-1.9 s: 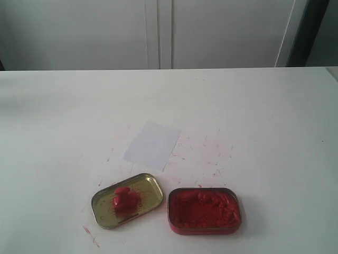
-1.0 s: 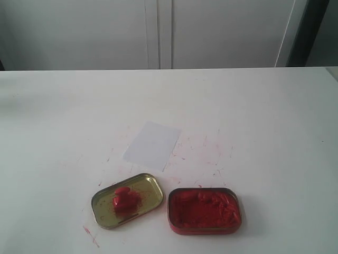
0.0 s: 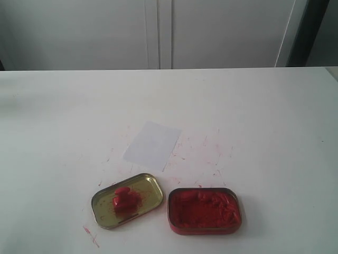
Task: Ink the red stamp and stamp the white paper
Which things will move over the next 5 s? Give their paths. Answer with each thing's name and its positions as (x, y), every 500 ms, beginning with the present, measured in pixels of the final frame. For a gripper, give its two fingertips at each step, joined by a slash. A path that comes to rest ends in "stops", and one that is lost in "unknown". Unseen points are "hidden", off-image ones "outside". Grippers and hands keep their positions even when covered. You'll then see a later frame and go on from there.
robot's left gripper: outside outside outside outside outside outside outside outside (36, 163)/(38, 164) (109, 168)/(110, 170) (118, 184)/(119, 186)

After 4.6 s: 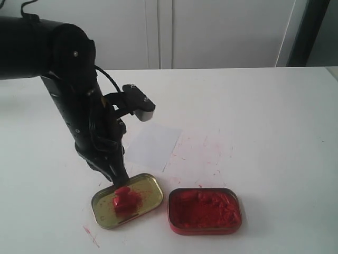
red stamp: (125, 201) (125, 201) (125, 201) (125, 201) (125, 201) (125, 201) (124, 201) (124, 200) (131, 178) (162, 173) (200, 194)
robot's left gripper: (114, 175)/(115, 176) (120, 182)/(121, 183) (125, 168)/(130, 183) (126, 170)/(132, 184) (124, 181)/(133, 200) (121, 191)/(129, 211) (123, 196)/(126, 204) (122, 195)/(126, 203) (126, 176)/(129, 183) (158, 164)/(162, 172) (204, 189)/(208, 198)

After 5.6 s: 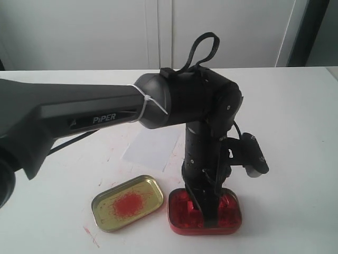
red stamp: (201, 203) (201, 205) (202, 206) (202, 206) (202, 206) (207, 199) (210, 195) (206, 197) (207, 195) (206, 191) (209, 185)
red ink tin: (204, 211) (204, 211) (204, 211) (204, 211) (204, 211) (210, 204) (213, 199) (209, 201) (209, 198) (206, 195) (206, 195)
robot's left gripper: (202, 199)/(204, 208) (203, 201)/(206, 211) (201, 206)/(204, 215) (201, 206)/(204, 215) (202, 204)/(205, 214) (208, 197)/(211, 206) (213, 182)/(216, 191) (208, 190)/(211, 199) (209, 189)/(211, 198) (207, 186)/(209, 196) (213, 179)/(216, 189)

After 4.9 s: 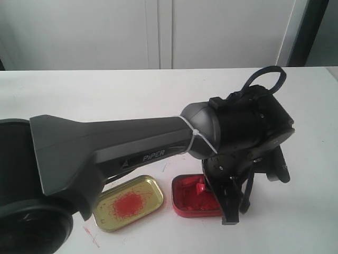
red stamp: (209, 186) (209, 178) (191, 162) (168, 148) (150, 140) (144, 137) (148, 129) (150, 129) (150, 132) (149, 136) (149, 138)
robot's left gripper: (211, 181)/(214, 191) (211, 172)/(214, 182) (193, 158)/(196, 167) (169, 144)/(173, 151) (146, 134)/(151, 140) (144, 136)/(149, 139) (148, 122)/(154, 126) (148, 127)/(154, 130) (147, 138)/(152, 141) (147, 141)/(153, 144) (147, 143)/(153, 146)

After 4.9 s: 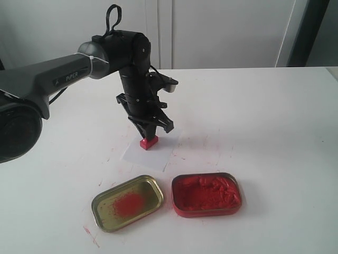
red stamp: (149, 139) (151, 137) (151, 136) (151, 135) (158, 135) (158, 130) (153, 119) (142, 110) (131, 119) (121, 129) (121, 150)
white paper: (153, 146) (155, 144) (155, 143) (154, 142) (163, 146) (165, 147) stops
robot's left gripper: (147, 142)/(152, 145) (149, 140)/(154, 143) (150, 134)/(156, 137) (151, 131)/(156, 135) (158, 132)/(163, 137) (156, 129)/(161, 134) (153, 116)/(159, 120) (141, 98)/(148, 99) (126, 109)/(133, 110) (118, 128)/(124, 127) (117, 154)/(123, 152)

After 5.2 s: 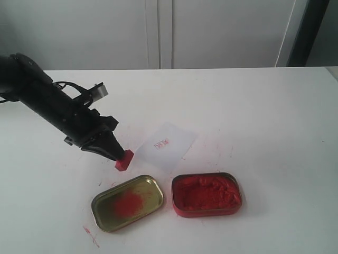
red stamp: (120, 158) (120, 164) (119, 164) (116, 165) stops
robot's left gripper: (118, 158)/(123, 157) (118, 164)/(124, 162) (113, 166)/(127, 161) (106, 169)/(126, 162) (83, 161)/(106, 159) (76, 161)/(93, 161) (77, 154)/(79, 155) (51, 140)/(53, 141) (19, 141)/(21, 142) outside outside

